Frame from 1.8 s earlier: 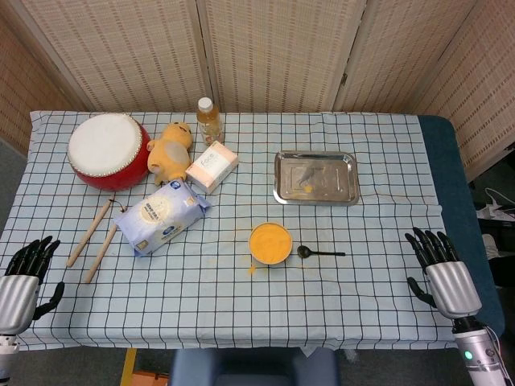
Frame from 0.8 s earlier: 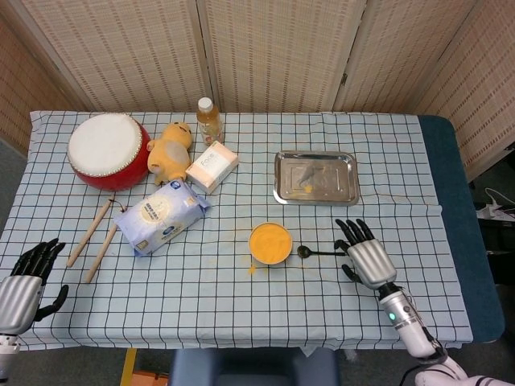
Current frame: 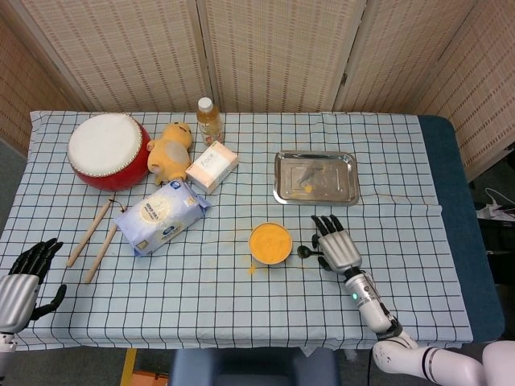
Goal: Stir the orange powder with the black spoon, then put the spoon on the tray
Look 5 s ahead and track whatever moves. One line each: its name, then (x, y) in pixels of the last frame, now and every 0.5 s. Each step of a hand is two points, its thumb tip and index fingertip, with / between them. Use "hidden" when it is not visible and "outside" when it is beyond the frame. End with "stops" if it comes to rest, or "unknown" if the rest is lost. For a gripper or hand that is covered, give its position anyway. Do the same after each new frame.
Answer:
black spoon: (319, 253) (319, 253) (321, 253) (323, 253) (324, 246) (298, 229) (277, 234) (277, 238) stops
right robot hand: (319, 257)/(315, 247) (315, 254)/(312, 249) (317, 256)/(314, 251) (319, 256)/(317, 252) (320, 249)/(319, 244) (294, 231)/(292, 227) (274, 234)/(270, 228) (285, 233)/(282, 228) (294, 227)/(291, 219) stops

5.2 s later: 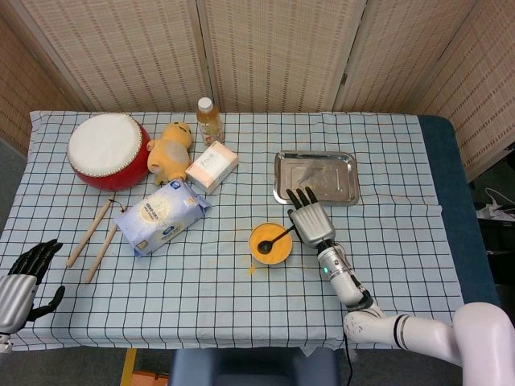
black spoon: (277, 239) (277, 238) (278, 240) (278, 240) (279, 239) (278, 240) (277, 239) (276, 233) (274, 228) (277, 236) (279, 227)
right robot hand: (295, 227)/(291, 219) (295, 228)/(292, 219) (296, 228)/(292, 219) (297, 225)/(287, 206) (300, 227)/(295, 217) (299, 228)/(295, 220) (297, 229)/(294, 220) (297, 224)/(293, 214) (288, 219)/(285, 208) (290, 228)/(286, 217) (294, 218)/(291, 207)

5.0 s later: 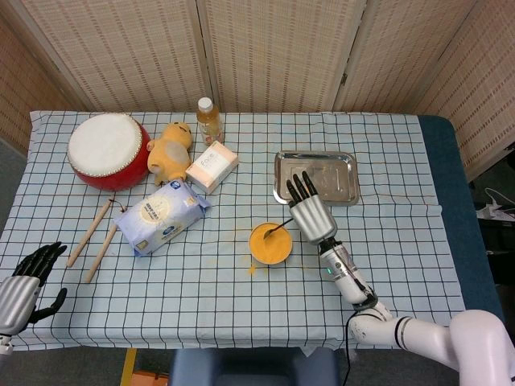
black spoon: (279, 227) (275, 231) (282, 233) (286, 237) (283, 233) (286, 237) (284, 237) (277, 230) (272, 230) (277, 237) (278, 231)
right robot hand: (294, 218)/(291, 207) (289, 223)/(286, 211) (298, 224)/(294, 213) (301, 228)/(297, 216) (296, 224)/(293, 212) (301, 228)/(297, 216) (296, 228)/(293, 215) (291, 221)/(287, 209) (285, 221)/(282, 209) (291, 229)/(287, 217) (295, 221)/(291, 211)

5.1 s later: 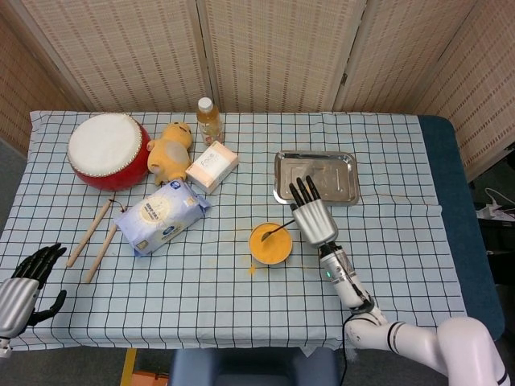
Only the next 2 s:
black spoon: (278, 229) (291, 203) (305, 187) (303, 183) (303, 183)
left robot hand: (64, 290)/(66, 248) (64, 290)/(66, 247) (64, 289)/(66, 246) (62, 288)/(63, 246) (55, 282)/(51, 240)
right robot hand: (295, 220)/(292, 209) (311, 198)/(309, 186) (325, 183)/(323, 167) (339, 190)/(335, 159) (388, 245)/(386, 206)

